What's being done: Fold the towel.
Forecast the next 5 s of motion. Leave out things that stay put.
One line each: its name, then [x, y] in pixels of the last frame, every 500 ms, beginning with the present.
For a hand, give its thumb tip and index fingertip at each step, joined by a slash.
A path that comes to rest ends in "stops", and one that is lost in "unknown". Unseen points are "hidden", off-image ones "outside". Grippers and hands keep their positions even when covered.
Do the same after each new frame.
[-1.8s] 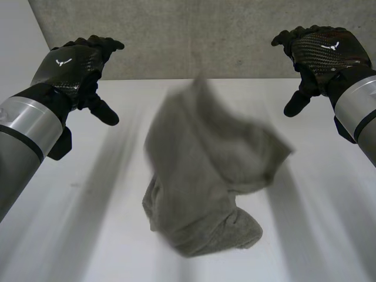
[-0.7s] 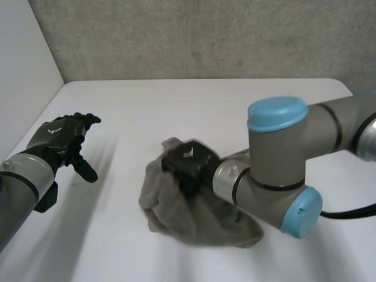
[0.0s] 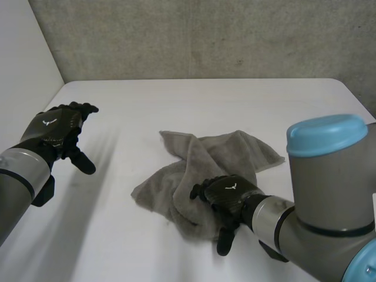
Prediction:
gray towel: [207, 181] [207, 181] [203, 146] [198, 110] [201, 141] [200, 172] [199, 174] [199, 175] [196, 177] [191, 178] [189, 177]
left hand: [92, 170]/[97, 110] [136, 196]/[154, 147] [126, 154]/[141, 115] [116, 112]/[127, 83] [116, 155]/[125, 136] [121, 179]/[142, 138] [139, 190]/[161, 155] [130, 202]/[152, 170] [114, 226]/[140, 192] [104, 241]/[132, 205] [102, 239]/[129, 203]
right hand: [222, 253]/[193, 196] [222, 150]/[186, 102] [239, 120]/[212, 82] [257, 91]/[237, 62] [271, 154]/[253, 136] [270, 203]/[250, 183] [272, 206]/[252, 185] [274, 182]/[246, 152] [258, 169]/[223, 139] [241, 173]/[210, 152] [243, 163]/[221, 147]

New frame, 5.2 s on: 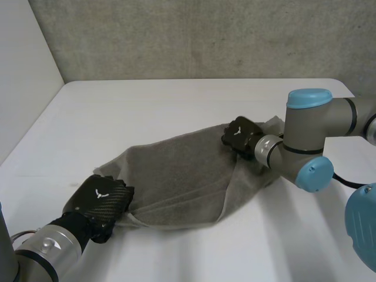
gray towel: [189, 176] [191, 167] [189, 143] [187, 119] [185, 95] [185, 129] [186, 155] [190, 148] [204, 135] [195, 132] [193, 146]
left hand: [102, 239]/[129, 203] [88, 206]/[109, 175] [85, 173]/[103, 146] [82, 140]/[96, 118] [79, 106]/[89, 89] [80, 149]/[93, 129] [81, 181]/[95, 158] [75, 167]/[90, 143] [61, 135]/[80, 109] [88, 112]/[101, 94] [90, 166]/[105, 147]
right hand: [245, 157]/[226, 143] [308, 139]/[290, 122] [308, 128]/[292, 111] [309, 117]/[293, 99] [309, 106]/[294, 88] [300, 153]/[284, 136] [295, 187]/[277, 170] [315, 161]/[294, 141] [355, 115]/[330, 93] [316, 108]/[300, 92] [319, 159]/[300, 143]

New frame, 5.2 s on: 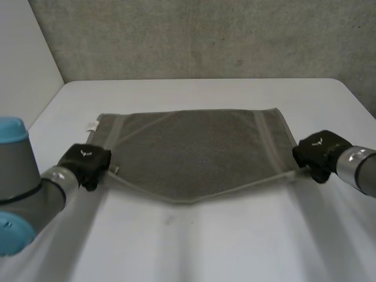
gray towel: [193, 152] [201, 163] [197, 159] [194, 155] [192, 152] [201, 153] [226, 155] [236, 157] [219, 159] [215, 160] [215, 160]
left hand: [92, 187]/[106, 168] [72, 189]/[93, 163] [80, 172]/[98, 138] [87, 155]/[104, 113] [91, 155]/[106, 107] [90, 173]/[105, 123] [89, 175]/[105, 124] [96, 168]/[112, 116] [115, 152]/[131, 99] [170, 158]/[189, 107] [190, 167]/[208, 119]
right hand: [320, 180]/[300, 164] [336, 183]/[309, 164] [323, 164]/[298, 135] [309, 145]/[288, 105] [300, 150]/[283, 112] [316, 166]/[304, 144] [325, 134]/[314, 113] [283, 119]/[265, 88] [240, 156]/[217, 112] [270, 197]/[250, 154] [269, 194]/[251, 161]

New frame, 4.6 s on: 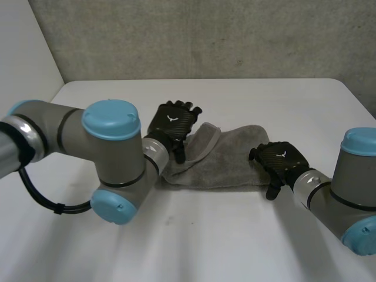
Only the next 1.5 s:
gray towel: [215, 160] [215, 160] [216, 160] [189, 163]
left hand: [181, 161]/[200, 110] [193, 169]/[210, 122] [160, 177]/[170, 132] [135, 169]/[145, 117]
right hand: [270, 197]/[251, 157] [269, 193]/[251, 162] [283, 170]/[267, 148] [178, 152]/[165, 163]

